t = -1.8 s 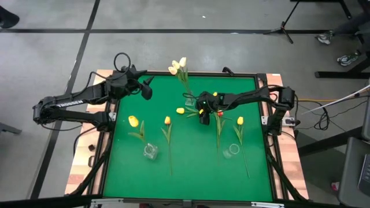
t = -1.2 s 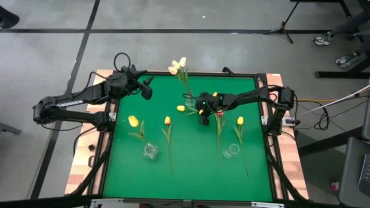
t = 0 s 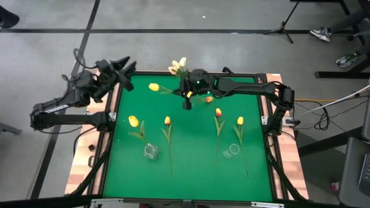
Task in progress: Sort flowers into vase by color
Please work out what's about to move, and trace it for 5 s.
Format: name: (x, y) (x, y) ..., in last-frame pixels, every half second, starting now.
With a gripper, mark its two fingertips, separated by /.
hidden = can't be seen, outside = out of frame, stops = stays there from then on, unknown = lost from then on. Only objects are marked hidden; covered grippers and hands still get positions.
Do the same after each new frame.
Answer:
yellow tulip: (172, 92) (165, 78) (160, 78) (160, 83) (160, 83) (160, 84) (160, 83) (156, 78) (133, 65) (124, 85) (120, 109)
red and yellow tulip: (200, 100) (195, 101) (186, 106) (182, 109) stops
robot's left gripper: (130, 57)/(136, 62) (130, 58)/(135, 64) (150, 72)/(152, 81) (155, 75)/(156, 85) (166, 81)/(166, 90) (166, 80)/(167, 89) (166, 80)/(166, 84) (166, 82)/(166, 82) (149, 68)/(149, 68) (134, 96)/(134, 96) (141, 123)/(141, 123)
robot's right gripper: (173, 92)/(173, 92) (164, 75)/(164, 74) (161, 77)/(161, 77) (160, 82)/(160, 81) (160, 82)/(160, 81) (160, 83)/(160, 82) (160, 83)/(160, 83) (160, 85)/(160, 80) (167, 87)/(166, 75) (181, 79)/(182, 66) (183, 80)/(184, 68)

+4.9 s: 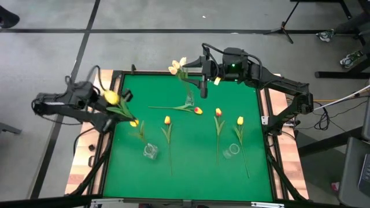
yellow tulip: (120, 107) (120, 115) (121, 129) (126, 138) (131, 140) (134, 141) (137, 143) (138, 143) (138, 142) stops
robot's left gripper: (136, 120)/(135, 120) (139, 128)/(139, 129) (131, 132)/(131, 133) (135, 139)/(135, 139) (140, 140)/(140, 141) (143, 136)/(143, 138) (143, 137)/(144, 143) (143, 139)/(144, 146) (143, 137)/(143, 146) (142, 133)/(143, 142) (137, 130)/(137, 139)
robot's right gripper: (183, 79)/(184, 67) (184, 83)/(185, 71) (185, 83)/(185, 72) (185, 84)/(185, 72) (184, 85)/(184, 73) (185, 87)/(185, 75) stops

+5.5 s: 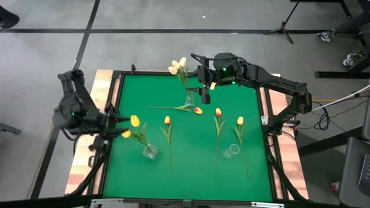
red and yellow tulip: (182, 109) (182, 109) (182, 109) (182, 109) (182, 109) (182, 109) (182, 110) (182, 111) (188, 111) (196, 113) (207, 116)
robot's left gripper: (130, 120)/(128, 130) (117, 82)/(120, 87) (116, 78)/(119, 83) (116, 79)/(120, 85) stops
robot's right gripper: (186, 89)/(186, 78) (190, 84)/(194, 75) (179, 106)/(182, 97) (172, 114)/(173, 105) (172, 111)/(173, 103) (173, 113)/(174, 105) (174, 111)/(174, 109) (174, 111)/(174, 110) (172, 113)/(172, 113) (188, 104)/(188, 104) (197, 106)/(197, 106)

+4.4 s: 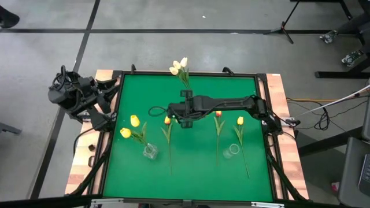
red and yellow tulip: (194, 112) (205, 115) (216, 119) (229, 122) (248, 127) (256, 137) (270, 147) (286, 157) (286, 163) (276, 154) (271, 150)
robot's right gripper: (183, 107)/(183, 107) (197, 103)/(197, 103) (203, 112)/(203, 112) (224, 119)/(224, 119) (233, 127)/(233, 127) (240, 138)/(240, 138) (255, 144)/(255, 144) (272, 153)/(272, 153) (274, 162)/(274, 162) (261, 153)/(261, 153) (257, 151)/(257, 151)

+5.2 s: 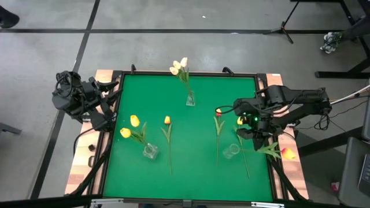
red and yellow tulip: (271, 150) (269, 150) (268, 150) (268, 152) (268, 154) (267, 156) (262, 152) (255, 146) (251, 144) (248, 144) (245, 144)
robot's right gripper: (257, 151)/(257, 151) (255, 149)/(255, 149) (256, 149)/(256, 149) (260, 152)/(260, 152) (258, 151)/(258, 151) (257, 154)/(257, 154) (254, 151)/(254, 151) (248, 145)/(248, 145) (241, 142)/(241, 142) (239, 143)/(239, 143) (237, 144)/(237, 144)

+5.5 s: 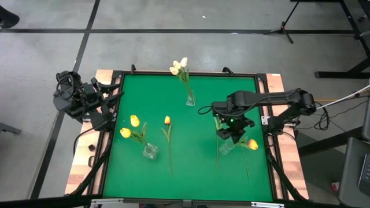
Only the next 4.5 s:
robot's right gripper: (235, 144)/(235, 144) (234, 143)/(234, 143) (232, 145)/(236, 143) (224, 133)/(228, 130) (224, 94)/(230, 91) (225, 108)/(231, 105) (216, 117)/(224, 114) (215, 122)/(221, 120) (214, 124)/(220, 122) (215, 125)/(219, 124)

